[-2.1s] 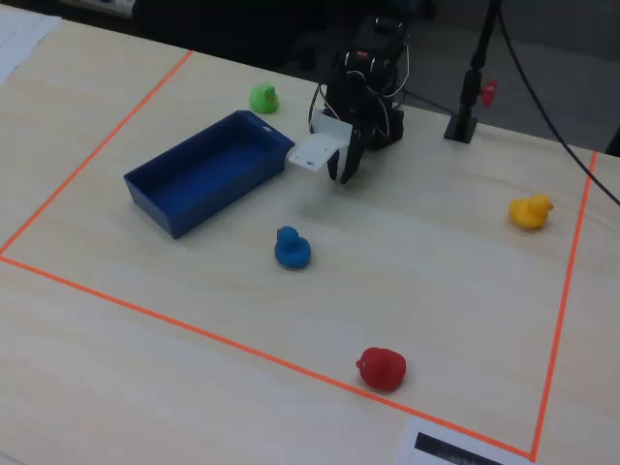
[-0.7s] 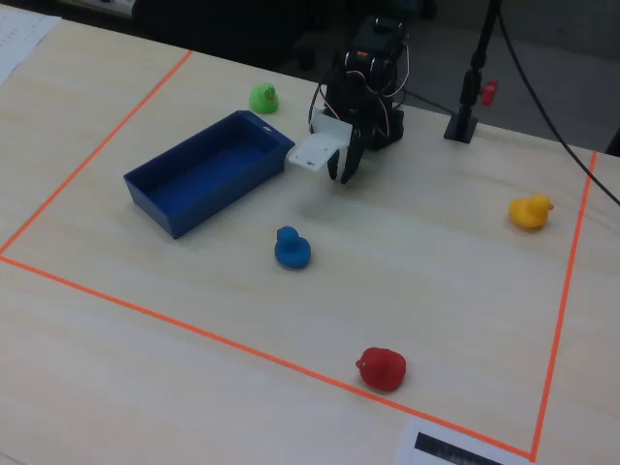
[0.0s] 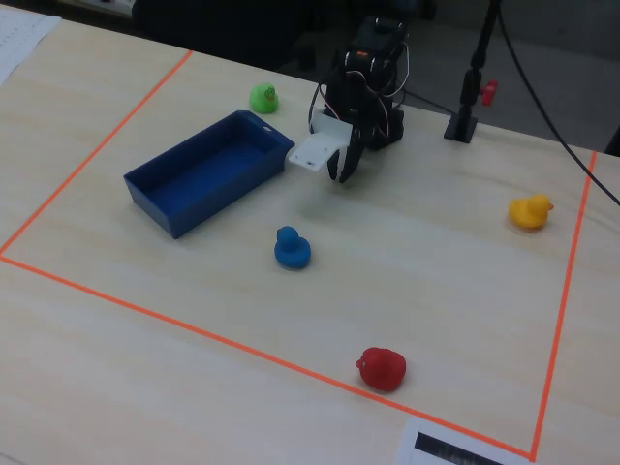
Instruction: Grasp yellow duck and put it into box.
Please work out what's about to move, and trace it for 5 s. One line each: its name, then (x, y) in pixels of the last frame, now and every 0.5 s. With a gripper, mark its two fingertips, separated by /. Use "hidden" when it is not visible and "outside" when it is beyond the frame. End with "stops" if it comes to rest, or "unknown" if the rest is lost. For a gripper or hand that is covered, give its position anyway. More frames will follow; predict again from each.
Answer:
gripper: (335, 182)/(337, 183) (335, 181)/(336, 182) (339, 133)/(392, 151) (404, 149)/(467, 165) (454, 149)/(517, 160) (489, 167)/(556, 181) (503, 177)/(570, 194) (498, 189)/(563, 207) (498, 192)/(563, 211) (501, 191)/(566, 208) (502, 197)/(566, 215)

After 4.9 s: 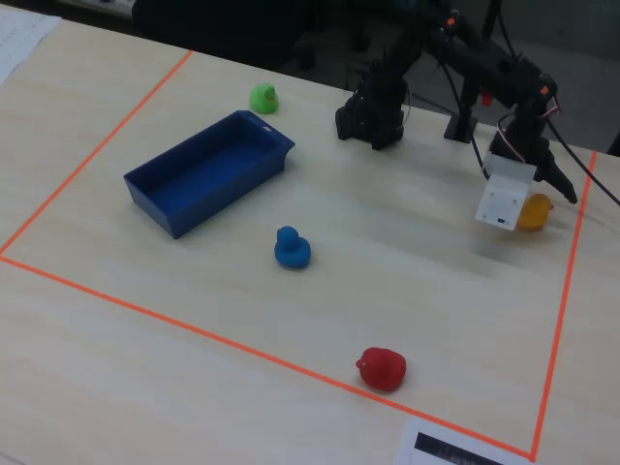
yellow rubber duck: (530, 212) (530, 212) hidden hidden hidden (198, 109) (206, 144) (213, 173) (210, 179) (208, 184) (208, 184)
gripper: (502, 196)/(567, 213) (501, 205)/(561, 223) (501, 210)/(508, 213) (381, 162)/(387, 163) (168, 105)/(168, 108) (198, 112)/(199, 115) (215, 129)/(217, 132) (207, 135)/(214, 155) (261, 142)/(262, 142) (330, 172)/(330, 172) (336, 182)/(336, 182)

